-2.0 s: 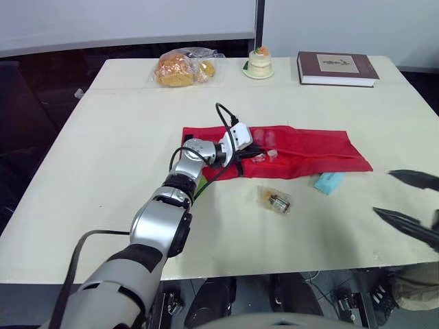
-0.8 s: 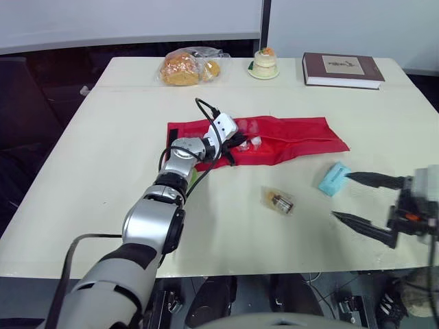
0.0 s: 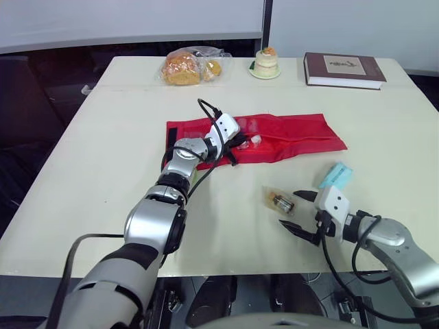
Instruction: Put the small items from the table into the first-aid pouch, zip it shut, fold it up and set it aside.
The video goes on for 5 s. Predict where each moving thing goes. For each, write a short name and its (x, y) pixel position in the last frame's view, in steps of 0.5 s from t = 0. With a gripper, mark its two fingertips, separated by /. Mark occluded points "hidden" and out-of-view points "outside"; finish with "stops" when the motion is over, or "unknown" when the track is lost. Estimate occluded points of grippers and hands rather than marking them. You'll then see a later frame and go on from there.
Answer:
small clear plastic packet: (279, 201) (276, 193) (268, 164) (266, 174) (265, 173) (265, 170) (269, 158) (272, 146) hidden hidden hidden
left gripper: (248, 136)/(248, 138) (250, 137)/(250, 139) (253, 137)/(253, 139) (253, 137)/(253, 139) (253, 138)/(253, 140) (254, 138)/(254, 140) (258, 139)/(258, 142) (261, 141)/(261, 143) (263, 142)/(263, 145) stops
right gripper: (293, 193)/(279, 220) (284, 191)/(280, 200) (276, 158)/(273, 162) (275, 175)/(269, 183) (273, 170)/(268, 182) (272, 163)/(267, 178) (276, 151)/(271, 161) (279, 139)/(275, 144) (281, 137)/(274, 142) (283, 141)/(271, 150) (280, 141)/(275, 146)

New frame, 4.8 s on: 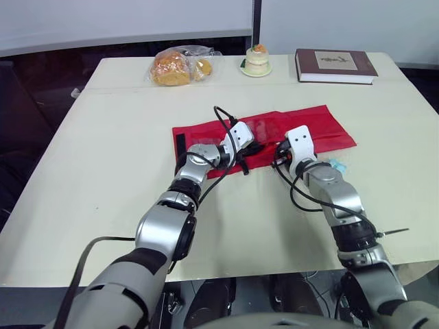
red first-aid pouch: (259, 141) (261, 142) (251, 141) (229, 142) (220, 146) (226, 145) (225, 145) (224, 145) (224, 145) (225, 146) (228, 146)
green ring zipper charm: hidden hidden (186, 186) (169, 188) (161, 187) stops
left gripper: (264, 144)/(264, 147) (267, 146)/(267, 149) (246, 145)/(246, 148) (222, 147)/(222, 149) (214, 146)/(219, 155) (257, 128)/(268, 154) (265, 126)/(278, 152) (272, 132)/(279, 145) (277, 139)/(279, 142) (280, 140)/(282, 143) (284, 140)/(285, 143)
right gripper: (283, 140)/(277, 145) (276, 143)/(271, 147) (346, 174)/(333, 183) (419, 195)/(390, 217) (412, 182)/(381, 209) (397, 174)/(367, 200) (397, 169)/(362, 193) (391, 169)/(355, 190) (369, 180)/(335, 190) (348, 184)/(324, 183) (339, 182)/(325, 181)

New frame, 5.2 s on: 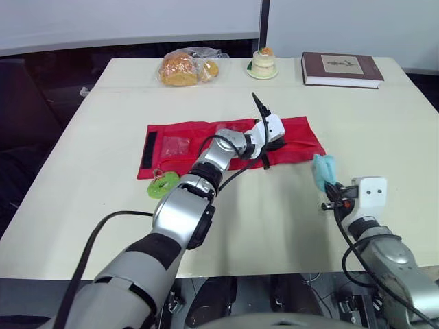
red first-aid pouch: (230, 146) (241, 151) (251, 155) (253, 155) (253, 155) (252, 155) (255, 157) (257, 158) (257, 158) (277, 162) (301, 167)
light blue packet: (324, 172) (313, 171) (315, 158) (316, 155) (316, 155) hidden (318, 149) hidden hidden hidden hidden
green ring zipper charm: (163, 184) (165, 185) (166, 186) (166, 188) (165, 189) (164, 189) (165, 190) (165, 190) (165, 190) (180, 192) (198, 194)
left gripper: (285, 141)/(287, 143) (299, 152)/(300, 155) (311, 157)/(312, 160) (314, 155)/(315, 158) (313, 155)/(314, 158) (314, 156)/(315, 158) (316, 158)/(317, 162) (307, 154)/(310, 169) (248, 148)/(246, 177) (228, 147)/(229, 176) (217, 147)/(224, 173)
right gripper: (336, 182)/(325, 182) (324, 176)/(314, 178) (322, 161)/(306, 166) (327, 172)/(303, 178) (329, 169)/(316, 172) (322, 158)/(317, 158) (336, 173)/(328, 173) (366, 179)/(339, 176) (358, 186)/(333, 181) (379, 188)/(355, 184) (408, 188)/(384, 187)

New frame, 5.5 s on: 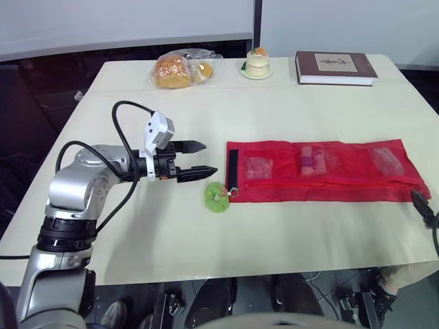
red first-aid pouch: (325, 172) (328, 173) (330, 173) (330, 172) (330, 171) (334, 168) (336, 167) (336, 167) (336, 167) (331, 164) (318, 162)
green ring zipper charm: (217, 197) (220, 196) (222, 195) (222, 195) (223, 194) (232, 186) (236, 182) (236, 182) (244, 180) (286, 173) (336, 178)
left gripper: (206, 147)/(218, 169) (226, 153)/(233, 166) (245, 159)/(248, 163) (248, 164)/(249, 166) (248, 164)/(250, 166) (255, 157)/(256, 159) (258, 153)/(259, 155) (258, 154)/(259, 156) (258, 154)/(259, 156) (254, 154)/(254, 156) (239, 161)/(240, 163)
right gripper: (438, 189)/(412, 190) (396, 178)/(373, 193) (355, 167)/(333, 197) (331, 176)/(316, 216) (288, 171)/(276, 210) (242, 185)/(237, 220) (232, 185)/(227, 212) (235, 184)/(231, 197) (247, 180)/(245, 186) (287, 175)/(285, 180) (338, 179)/(335, 182)

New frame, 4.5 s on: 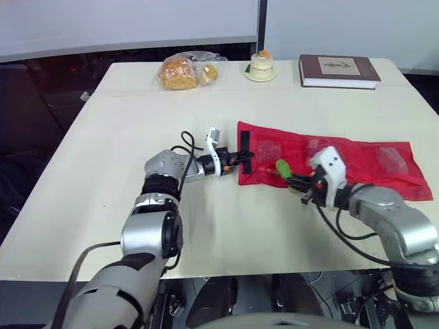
red first-aid pouch: (331, 164) (318, 162) (288, 165) (275, 171) (274, 171) (279, 171) (277, 171) (275, 171) (289, 172) (312, 186) (275, 192)
green ring zipper charm: (286, 173) (336, 178) (422, 177) (386, 168) (387, 169) (394, 173) (390, 171) (387, 169) (386, 169) (398, 138) (280, 192)
left gripper: (254, 154)/(254, 156) (239, 161)/(240, 163) (211, 167)/(211, 169) (198, 174)/(198, 176) (190, 165)/(192, 168) (210, 148)/(216, 167) (246, 142)/(245, 175) (250, 146)/(247, 180) (250, 145)/(248, 180) (250, 142)/(248, 176) (249, 143)/(249, 176)
right gripper: (287, 175)/(285, 180) (338, 179)/(335, 182) (425, 179)/(421, 182) (429, 173)/(404, 173) (401, 188)/(372, 187) (383, 190)/(366, 185) (369, 179)/(363, 179) (346, 169)/(341, 166) (359, 179)/(356, 179) (379, 176)/(376, 178) (304, 198)/(300, 207)

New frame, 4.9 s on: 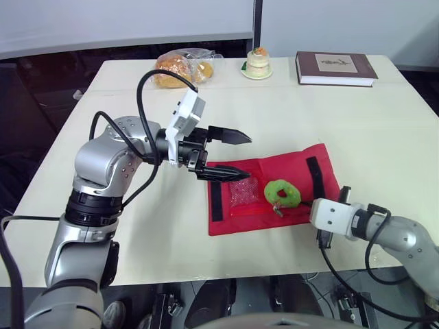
red first-aid pouch: (274, 192) (278, 191) (279, 191) (280, 190) (281, 189) (277, 186) (265, 181) (263, 175) (276, 172) (288, 173) (293, 173)
green ring zipper charm: (282, 194) (271, 186) (272, 186) (273, 186) (274, 186) (271, 184) (261, 178) (260, 178) (267, 184) hidden hidden
left gripper: (252, 141)/(250, 175) (240, 151)/(242, 181) (204, 178)/(211, 186) (209, 183)/(214, 189) (214, 188)/(217, 191) (214, 186)/(215, 188) (204, 175)/(205, 177) (214, 156)/(215, 158) (254, 149)/(256, 151) (289, 155)/(291, 157) (304, 158)/(305, 160)
right gripper: (303, 201)/(300, 204) (308, 185)/(297, 219) (325, 165)/(309, 202) (323, 164)/(307, 202) (321, 163)/(306, 203) (319, 161)/(305, 201) (319, 158)/(304, 195) (298, 163)/(291, 179) (280, 166)/(279, 169) (306, 171)/(305, 174) (335, 176)/(333, 179)

